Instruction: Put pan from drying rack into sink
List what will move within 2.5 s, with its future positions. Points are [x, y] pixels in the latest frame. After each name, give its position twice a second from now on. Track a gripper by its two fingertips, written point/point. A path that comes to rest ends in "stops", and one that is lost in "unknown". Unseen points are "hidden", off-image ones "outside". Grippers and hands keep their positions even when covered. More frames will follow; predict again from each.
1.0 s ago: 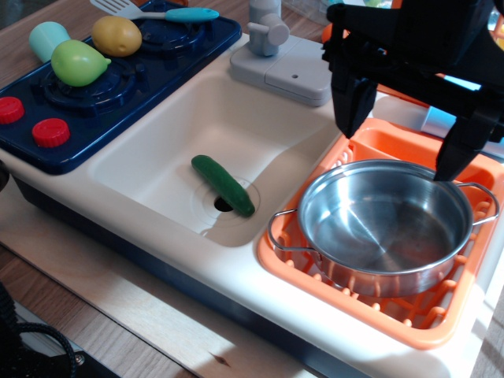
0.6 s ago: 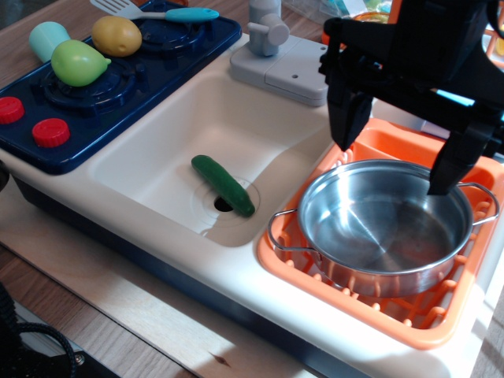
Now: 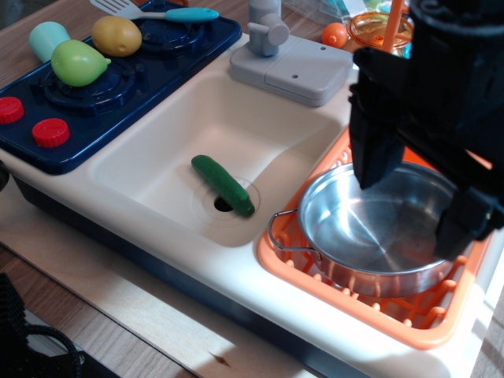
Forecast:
stainless steel pan: [384, 228] [384, 227] [384, 226] [369, 210] [298, 164] [261, 99]
black robot gripper: [363, 188]/[441, 257] [369, 238]/[426, 320] [353, 253]/[391, 313] [355, 272]/[364, 290] [320, 209]/[332, 225] [286, 145]/[296, 161]

